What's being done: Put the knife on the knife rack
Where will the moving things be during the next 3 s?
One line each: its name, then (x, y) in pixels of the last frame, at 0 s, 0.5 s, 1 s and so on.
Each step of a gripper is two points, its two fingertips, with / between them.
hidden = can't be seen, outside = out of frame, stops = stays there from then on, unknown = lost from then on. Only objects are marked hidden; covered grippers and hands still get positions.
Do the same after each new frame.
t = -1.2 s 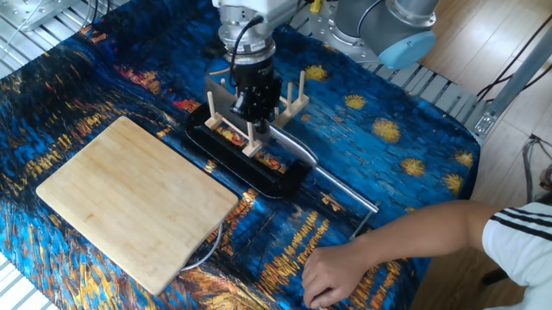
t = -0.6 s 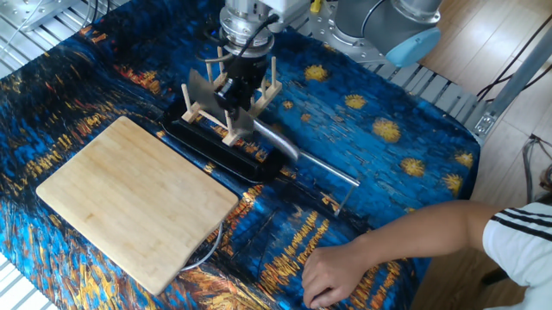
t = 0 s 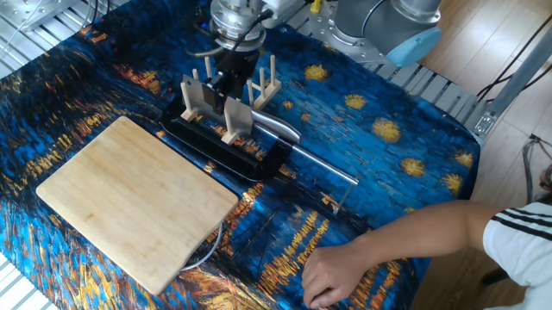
gripper: (237, 95)/(220, 110) (230, 90)/(213, 104) (225, 85)/(207, 97) (229, 70)/(209, 74) (237, 64)/(226, 60) (232, 74)/(231, 73) (236, 83)/(236, 82)

